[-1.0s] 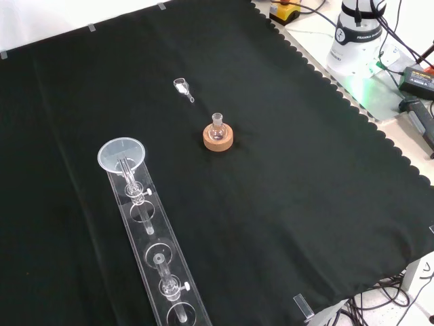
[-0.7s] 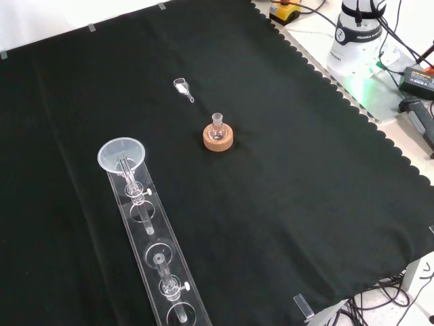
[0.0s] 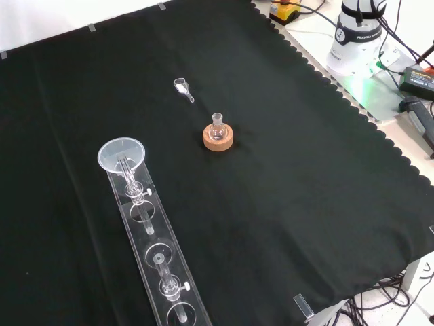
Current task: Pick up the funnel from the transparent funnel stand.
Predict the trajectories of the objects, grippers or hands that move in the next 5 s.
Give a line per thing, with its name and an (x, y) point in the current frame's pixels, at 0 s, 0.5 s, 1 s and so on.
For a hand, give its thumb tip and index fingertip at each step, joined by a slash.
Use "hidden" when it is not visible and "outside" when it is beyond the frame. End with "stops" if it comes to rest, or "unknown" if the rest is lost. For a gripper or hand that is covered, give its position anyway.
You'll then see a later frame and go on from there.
translucent plastic funnel: (122, 157) (122, 157) (122, 157) (122, 157) (122, 157) (122, 157) (122, 157) (122, 157) (122, 157) (124, 156) (131, 154)
glass tube with white stopcock: (137, 196) (137, 196) (137, 196) (137, 196) (137, 196) (137, 196) (137, 196) (137, 196) (137, 196) (139, 195) (146, 193)
white robot hand: outside outside outside (154, 65)/(77, 42) (127, 130)/(48, 116) (126, 154)/(50, 145) (142, 146)/(74, 142) (146, 155)/(77, 152) (150, 167)/(81, 163) (157, 177)/(90, 170) (155, 185)/(95, 166)

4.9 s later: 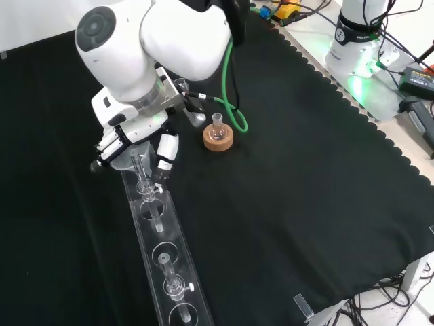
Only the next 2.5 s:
translucent plastic funnel: (131, 154) (130, 156) (132, 138) (145, 110) (174, 65) (203, 21)
transparent funnel stand: (165, 243) (158, 246) (156, 248) stops
glass tube with white stopcock: (148, 192) (140, 196) stops
glass tube with white stopcock: (176, 287) (168, 292) (165, 296) stops
white robot hand: (158, 185)/(94, 168) (145, 185)/(100, 156) (143, 170)/(99, 136) (142, 161)/(98, 124) outside outside

